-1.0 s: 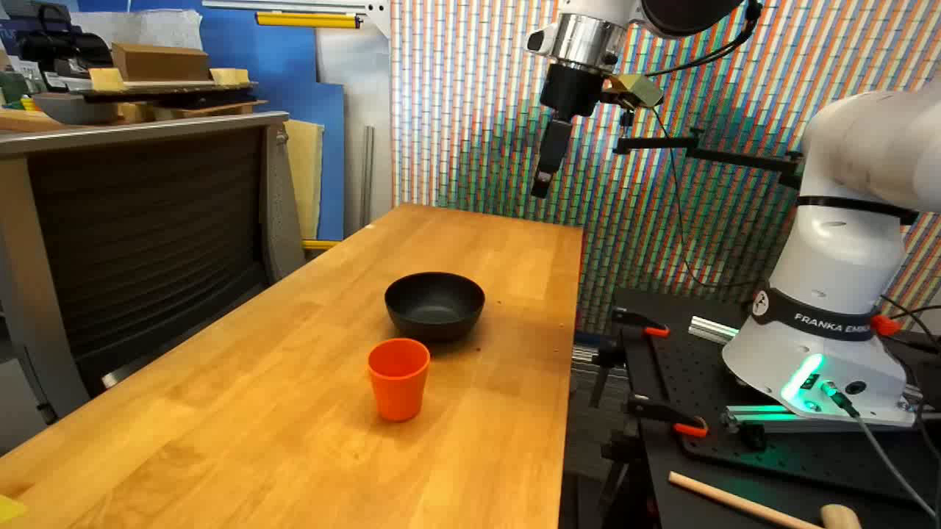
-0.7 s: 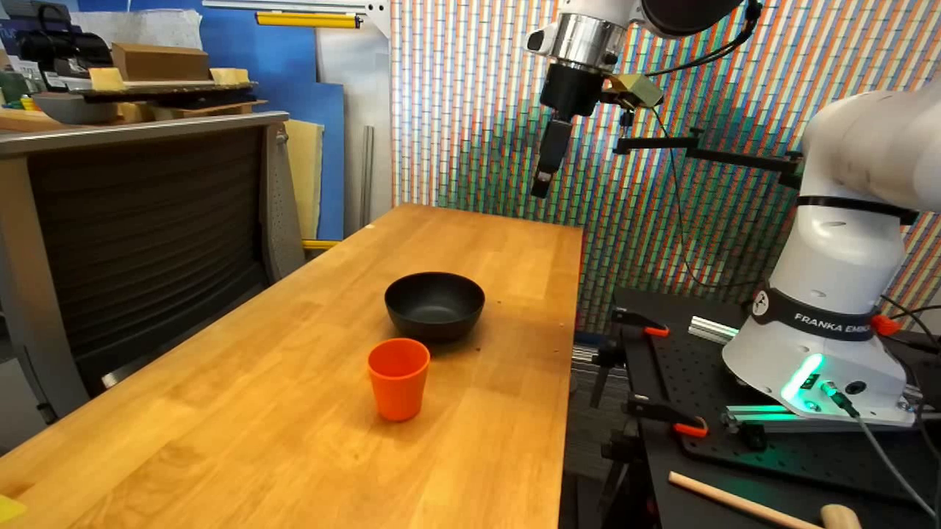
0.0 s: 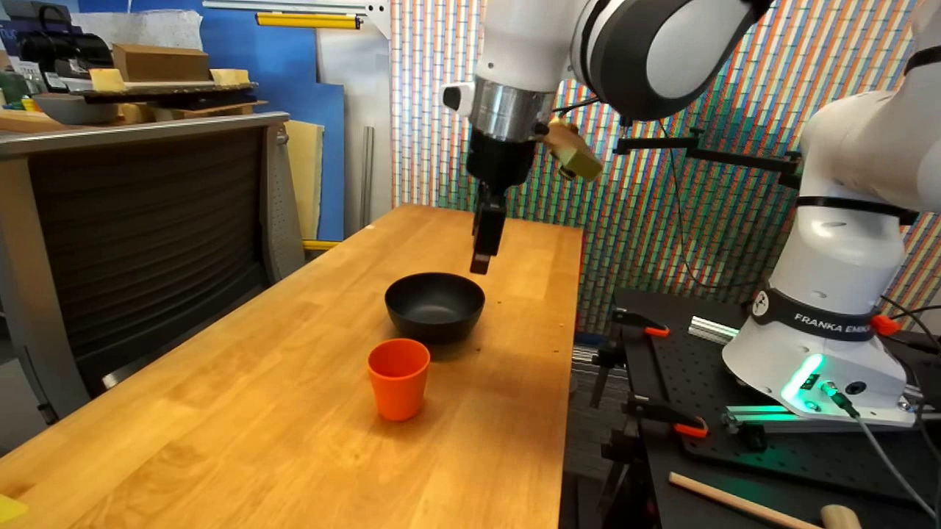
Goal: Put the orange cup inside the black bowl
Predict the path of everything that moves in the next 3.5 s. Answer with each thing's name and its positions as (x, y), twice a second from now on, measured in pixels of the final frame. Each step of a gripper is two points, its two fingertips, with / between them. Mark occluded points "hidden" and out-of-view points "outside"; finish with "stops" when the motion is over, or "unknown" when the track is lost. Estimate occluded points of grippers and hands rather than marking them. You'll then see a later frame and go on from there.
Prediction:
orange cup: (398, 379) (398, 379) (397, 376) (393, 335) (394, 282) (439, 267) (430, 303) (431, 302)
gripper: (478, 236)/(478, 270) (412, 287)/(412, 330) (401, 349)/(398, 382) (396, 368)/(396, 374) (403, 284)/(402, 286) (457, 270)/(456, 271) (442, 312)/(438, 318) (410, 263)/(404, 292)

